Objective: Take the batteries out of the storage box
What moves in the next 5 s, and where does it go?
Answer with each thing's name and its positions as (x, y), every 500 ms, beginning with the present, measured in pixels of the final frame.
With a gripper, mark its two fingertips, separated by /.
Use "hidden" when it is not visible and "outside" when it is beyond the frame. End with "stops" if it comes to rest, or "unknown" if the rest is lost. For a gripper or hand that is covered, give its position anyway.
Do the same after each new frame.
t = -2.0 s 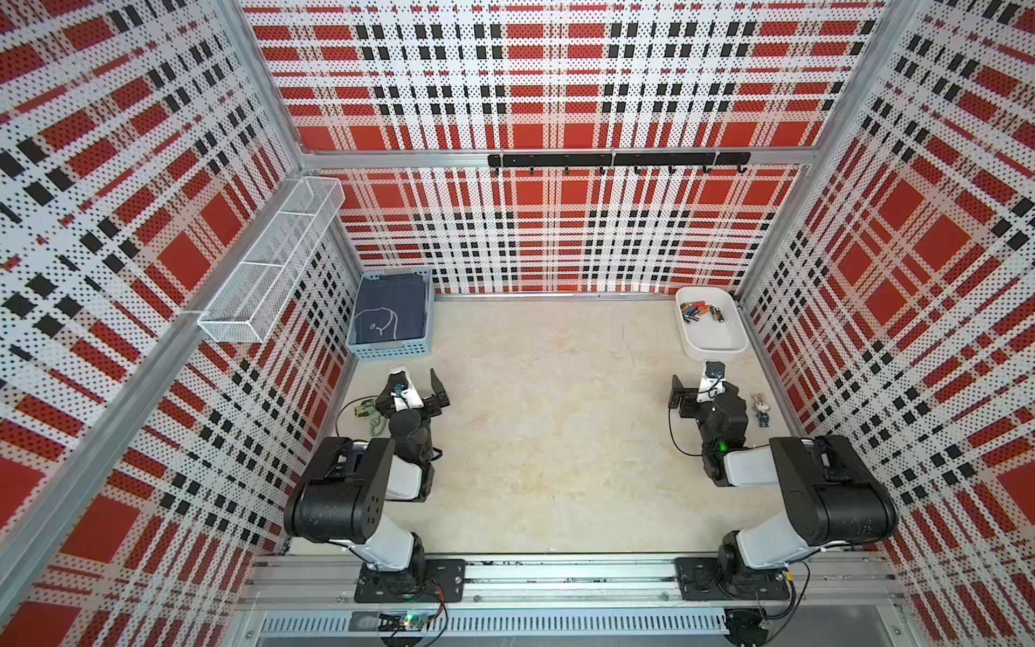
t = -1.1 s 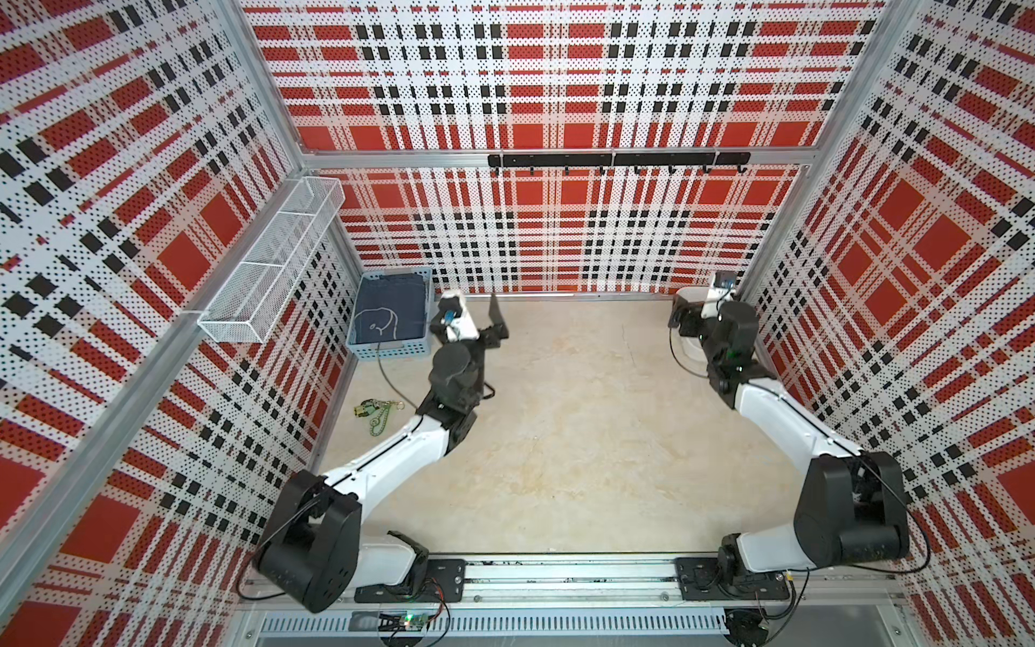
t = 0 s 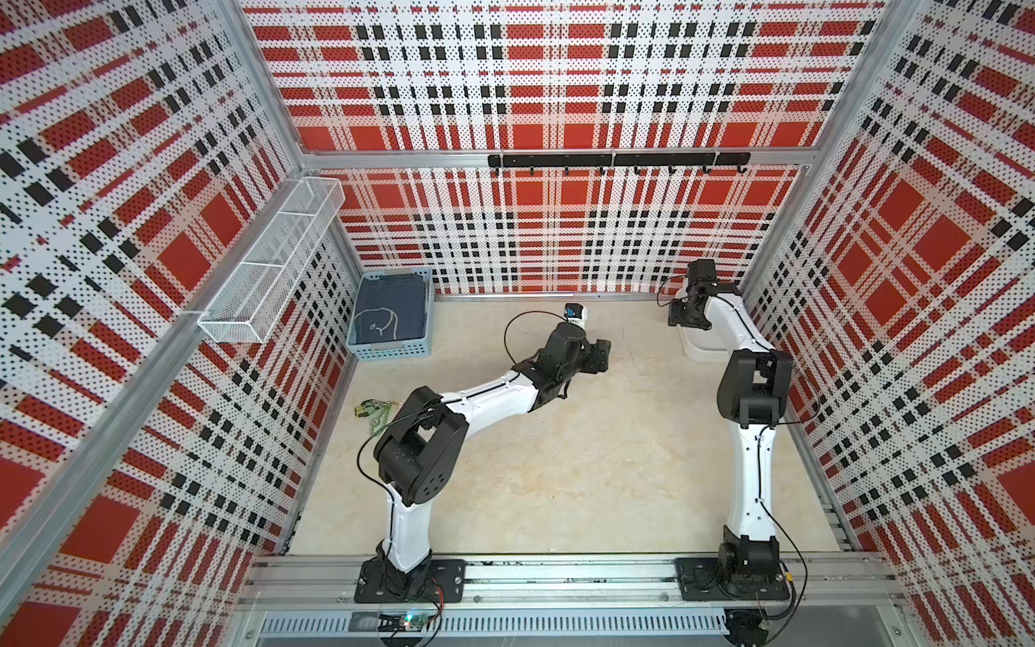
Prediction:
white storage box: (710, 323) (710, 323) (710, 327) (670, 352) (591, 378) (579, 382) stops
robot's left gripper: (579, 342)/(610, 345) (572, 339)/(603, 342) (560, 334)/(592, 336) (466, 369)/(503, 363) (432, 419)/(469, 407) (433, 422)/(470, 410) (444, 400)/(481, 389) (502, 370)/(535, 362) (501, 377)/(533, 368) (497, 384)/(529, 375) (492, 383)/(525, 373)
robot's right gripper: (673, 319)/(693, 321) (677, 326)/(689, 327) (681, 334)/(684, 334) (644, 354)/(647, 354) (557, 391)/(560, 391) (540, 396)/(551, 395) (542, 377)/(562, 374) (569, 371)/(582, 366) (554, 383)/(566, 376) stops

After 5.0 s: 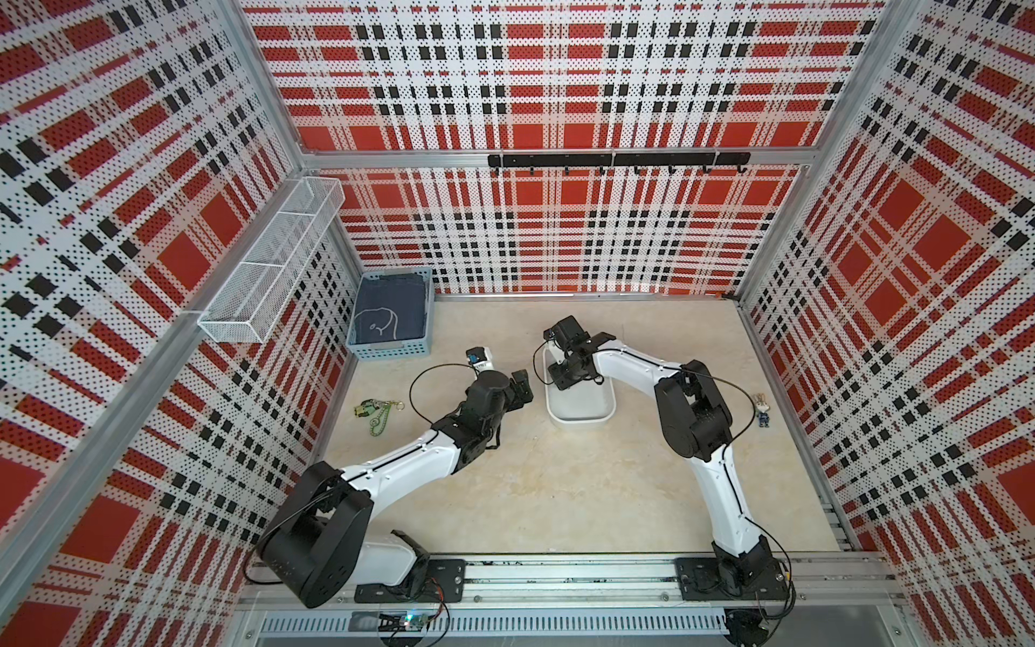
robot's left gripper: (492, 383)/(525, 373) (522, 353)/(554, 345) (559, 360)/(585, 354) (565, 372)/(588, 367) (566, 371)/(582, 367) (568, 372)/(579, 370) (564, 379)/(573, 378) (563, 378)/(567, 377) (563, 352)/(566, 352) (512, 366)/(514, 366) (516, 376)/(517, 376)
robot's right gripper: (558, 378)/(561, 377) (602, 345)/(605, 345) (628, 371)/(632, 371) (619, 364)/(629, 365) (636, 340)/(654, 341) (648, 334)/(668, 335) (650, 332)/(670, 334) (651, 331)/(672, 333) (645, 334)/(665, 336) (586, 357)/(604, 356) (579, 361)/(595, 360)

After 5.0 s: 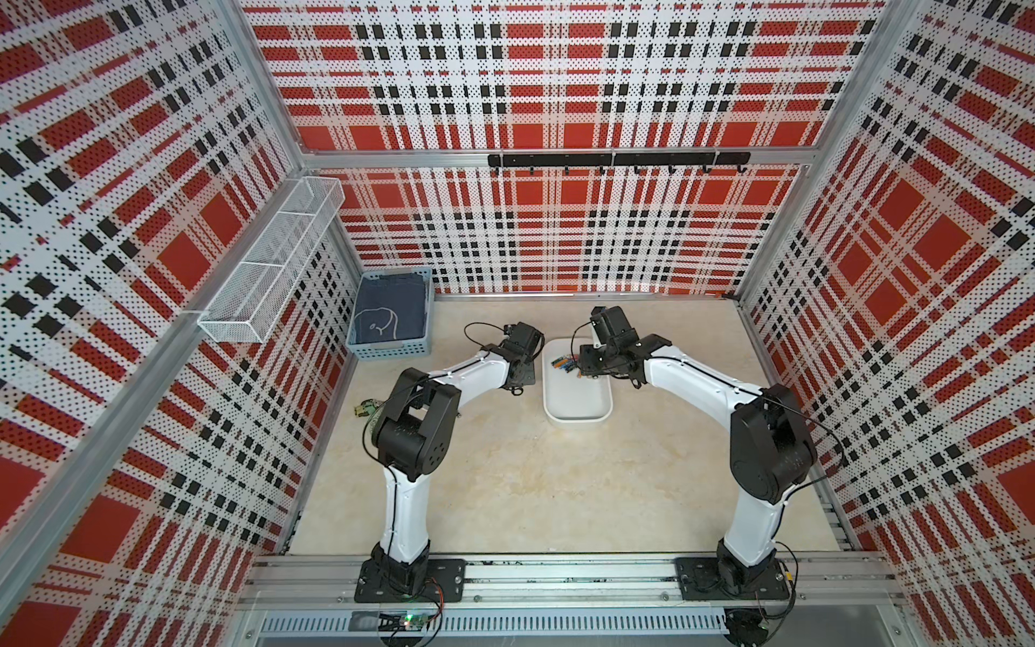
robot's left gripper: (513, 375)/(514, 375) (418, 434)/(444, 418) (433, 422)/(436, 420) (474, 402)/(476, 401) (514, 368)/(516, 367) (511, 368)/(521, 367) (505, 344)/(521, 342) (488, 357)/(505, 354) (498, 354)/(515, 352) (499, 350)/(516, 347) (505, 349)/(522, 347)
robot's right gripper: (579, 361)/(596, 360) (582, 362)/(599, 361) (588, 358)/(607, 356) (592, 352)/(611, 351) (597, 351)/(617, 350) (594, 352)/(613, 350) (576, 360)/(591, 360) (574, 368)/(586, 368) (577, 369)/(581, 369) (584, 368)/(585, 368) (571, 353)/(579, 353)

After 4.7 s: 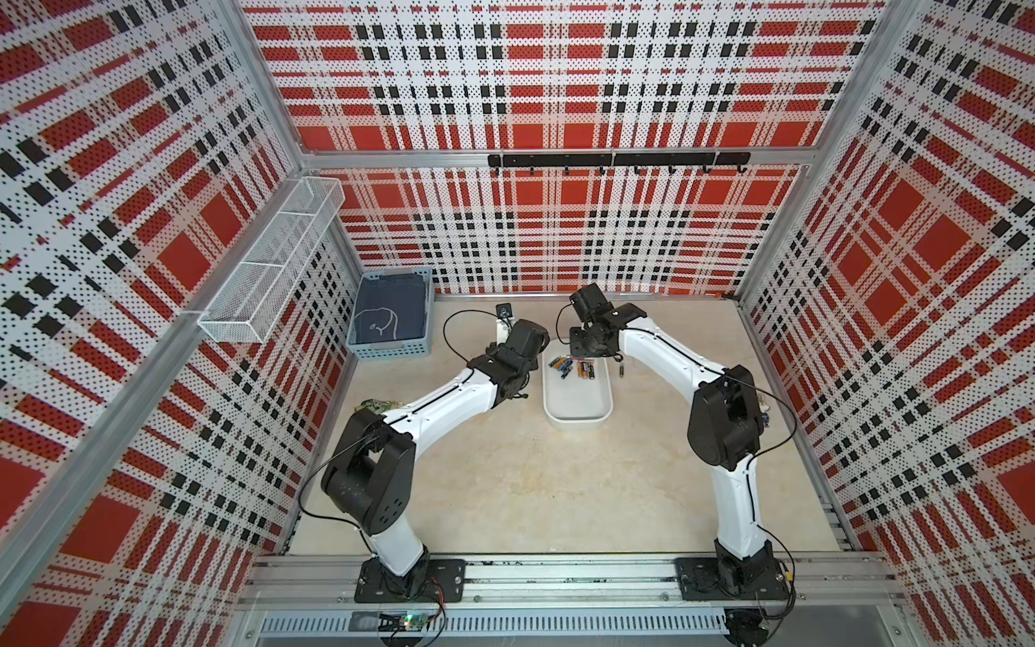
black and copper battery: (581, 369) (581, 369) (581, 369) hidden hidden hidden hidden (640, 364) stops
robot's left gripper: (503, 348)/(520, 345) (505, 349)/(522, 347) (505, 349)/(522, 347) (504, 349)/(522, 347) (505, 350)/(523, 348) (506, 350)/(523, 348) (511, 342)/(528, 340) (527, 340)/(544, 340) (531, 343)/(549, 344) (536, 345)/(556, 346) (569, 346)/(579, 348)
robot's right gripper: (581, 348)/(584, 348) (573, 364)/(583, 364) (579, 367)/(588, 366) (578, 363)/(586, 363) (581, 371)/(588, 371) (581, 370)/(586, 370) (588, 355)/(593, 355) (641, 358)/(646, 358) (638, 364)/(643, 365) (635, 366)/(645, 366) (647, 349)/(664, 351)

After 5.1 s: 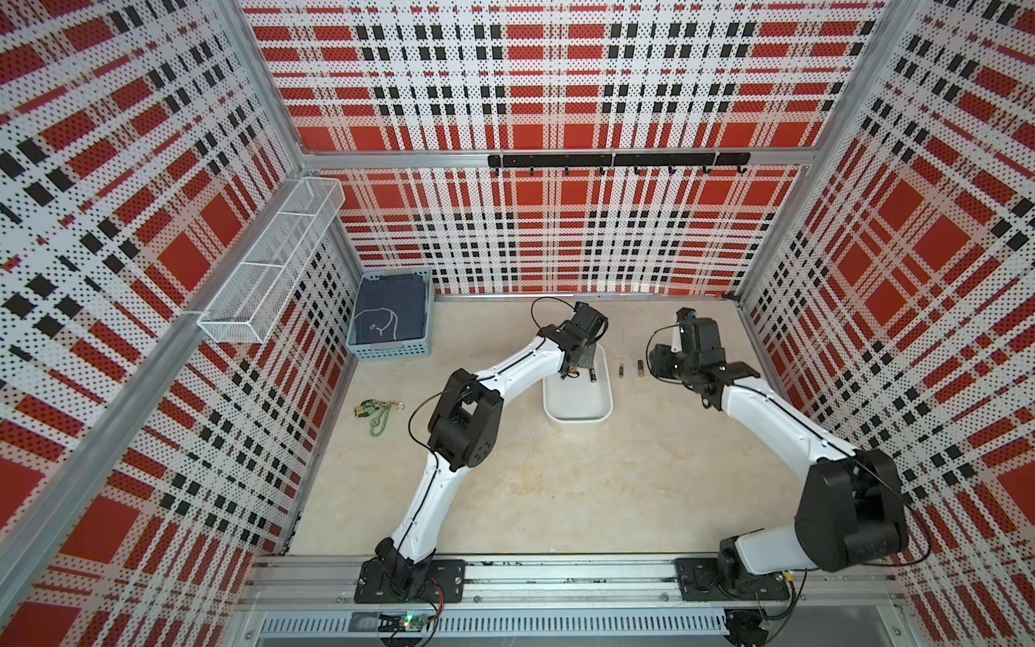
robot's left gripper: (571, 351)/(580, 353) (563, 366)/(572, 368) (565, 368)/(574, 370) (571, 374)/(580, 376) (573, 370)/(574, 370) (569, 366)/(577, 368) (568, 361)/(578, 363) (569, 368)/(577, 370) (572, 369)/(576, 369) (573, 359)/(577, 359) (548, 350)/(551, 350)

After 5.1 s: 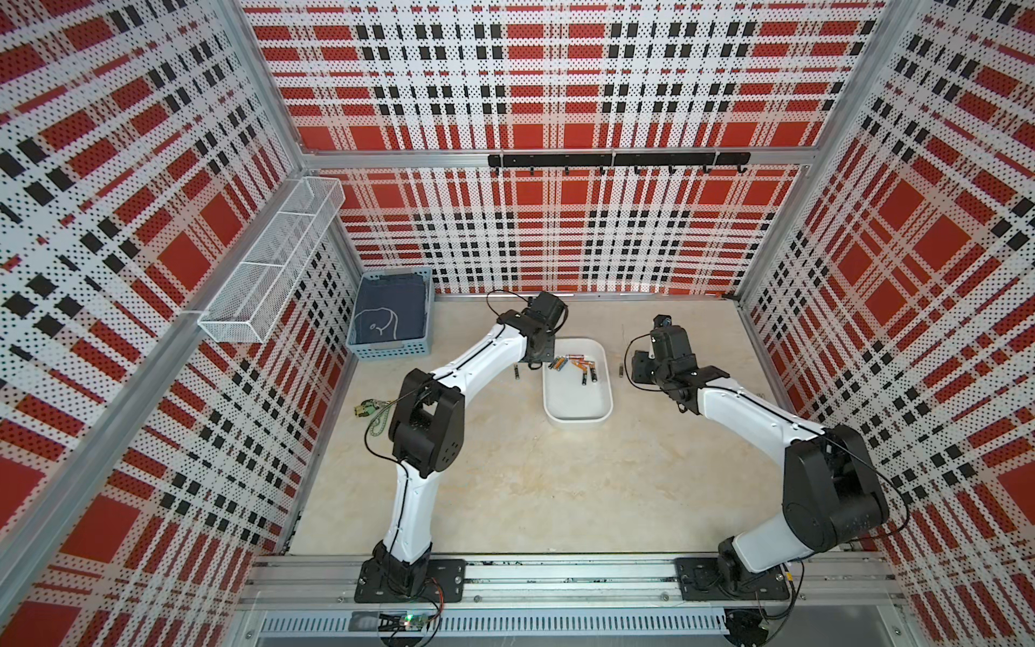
robot's left gripper: (530, 352)/(533, 353) (484, 370)/(487, 370) (494, 370)/(496, 370) (490, 371)/(500, 371) (492, 345)/(505, 344) (497, 351)/(510, 350) (504, 350)/(516, 349) (510, 333)/(523, 332) (525, 327)/(540, 327) (525, 339)/(539, 339) (522, 341)/(537, 341)
robot's right gripper: (634, 360)/(652, 362) (623, 356)/(641, 357) (585, 358)/(601, 356) (572, 365)/(587, 364) (574, 374)/(589, 373) (574, 378)/(585, 377) (579, 379)/(583, 379) (592, 344)/(596, 345) (662, 348)/(666, 348) (660, 363)/(664, 364) (661, 365)/(667, 365)

